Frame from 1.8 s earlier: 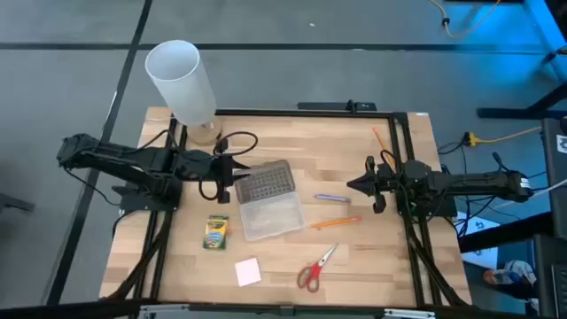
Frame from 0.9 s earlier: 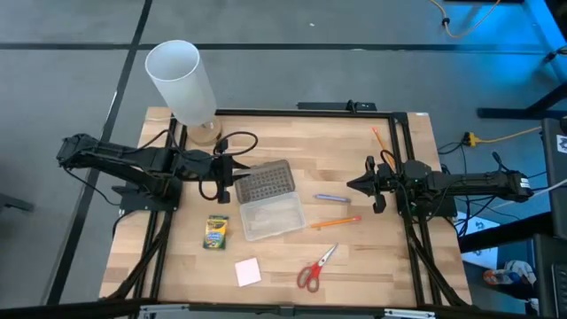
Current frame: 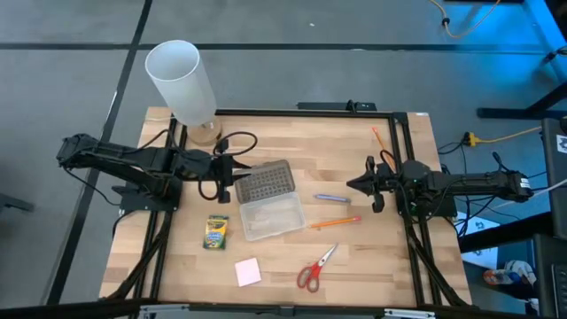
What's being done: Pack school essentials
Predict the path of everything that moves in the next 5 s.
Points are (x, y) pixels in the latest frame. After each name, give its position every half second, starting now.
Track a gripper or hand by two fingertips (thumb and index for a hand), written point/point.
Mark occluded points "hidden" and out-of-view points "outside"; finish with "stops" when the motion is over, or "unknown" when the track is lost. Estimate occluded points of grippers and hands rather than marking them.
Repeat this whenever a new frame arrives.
robot's right gripper: (346, 185)/(346, 184) (355, 187)/(355, 185) (360, 155)/(361, 144) (382, 125)/(390, 122) (377, 126)/(386, 124) (373, 132)/(381, 130) (372, 131)/(381, 130) (370, 136)/(378, 137) (369, 134)/(378, 135) (377, 130)/(385, 131) (378, 137)/(387, 136)

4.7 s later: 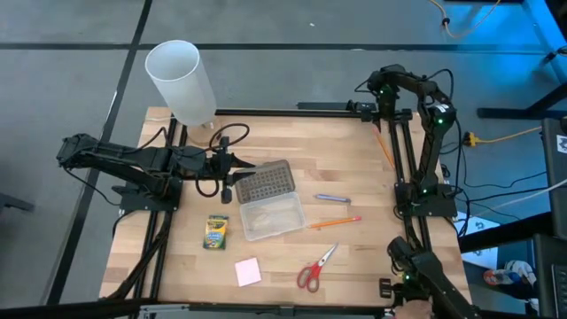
orange pencil: (384, 149) (384, 149) (384, 149) (382, 148) (375, 147) (369, 145) (363, 145) (357, 147) (352, 148) stops
human hand: (401, 301)/(428, 298) (399, 300)/(424, 297) (397, 298)/(420, 296) (394, 297)/(417, 295) (392, 299)/(414, 296) (389, 301)/(411, 296) outside outside outside outside outside
robot's right gripper: (380, 133)/(388, 133) (378, 137)/(387, 137) (373, 137)/(381, 137) (372, 138)/(378, 138) (371, 139)/(373, 139) (374, 134)/(374, 134) (360, 126)/(360, 126) (339, 133)/(340, 132) (351, 142)/(352, 141) (345, 140)/(348, 139) (336, 127)/(345, 120)

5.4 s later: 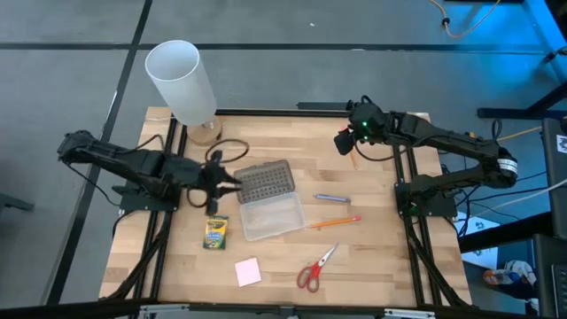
orange pencil: (350, 149) (350, 149) (350, 149) (350, 149) (348, 148) (339, 142) (328, 148) (316, 157) (309, 162) stops
robot's right gripper: (339, 133)/(348, 127) (345, 137)/(355, 132) (344, 143)/(354, 139) (345, 150)/(354, 147) (348, 154)/(352, 152) (347, 150)/(347, 150) (336, 146)/(337, 146) (308, 146)/(314, 142) (300, 157)/(307, 151) (306, 158)/(312, 153) (306, 153)/(306, 153)

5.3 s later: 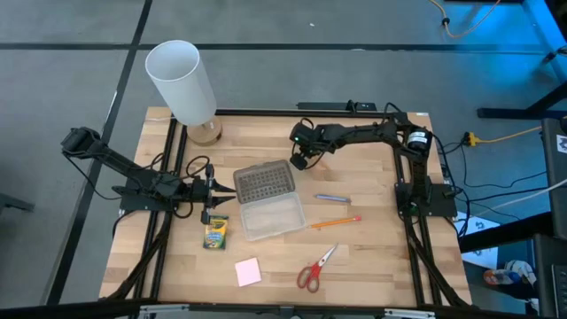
orange pencil: (310, 156) (306, 159) (303, 162) (304, 163) (305, 165) (303, 164) hidden (286, 197) (280, 213) (276, 227) (276, 227)
robot's right gripper: (305, 149)/(305, 149) (293, 151)/(293, 150) (299, 157)/(304, 151) (294, 164)/(299, 155) (288, 161)/(294, 153) (294, 157)/(294, 157) (293, 141)/(294, 141) (273, 201)/(273, 201) (260, 205)/(260, 203) (305, 192)/(306, 184) (320, 218)/(321, 211)

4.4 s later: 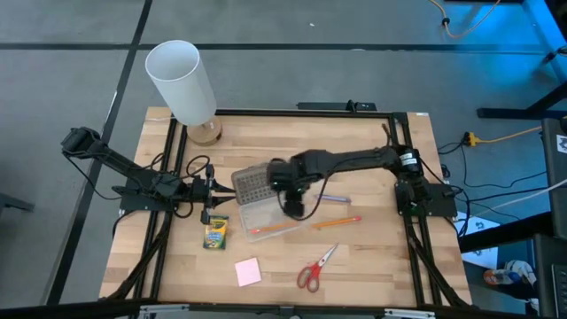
robot's right gripper: (292, 198)/(293, 190) (319, 213)/(320, 206) (314, 223)/(316, 217) (306, 219)/(306, 214) (309, 216)/(310, 211) (305, 223)/(306, 218) (300, 216)/(301, 211) (342, 194)/(343, 189) (340, 196)/(342, 191) (333, 193)/(336, 186) (329, 194)/(335, 182)

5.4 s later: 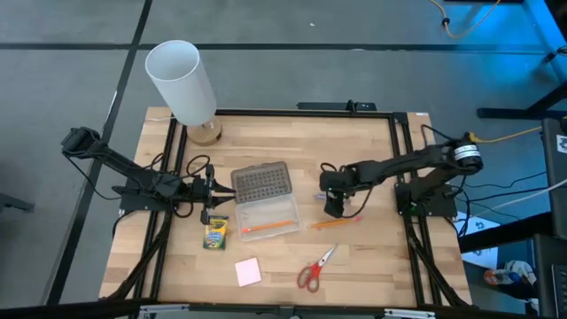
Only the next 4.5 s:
blue pen: (332, 198) (332, 198) (331, 195) (309, 182) (290, 197) (270, 212) stops
robot's right gripper: (329, 203)/(333, 191) (329, 202)/(332, 193) (327, 192)/(328, 191) (295, 185)/(296, 183) (273, 208)/(274, 206) (268, 213)/(268, 201) (339, 217)/(340, 204) (336, 226)/(337, 214) (338, 228)/(339, 218) (335, 218)/(336, 217)

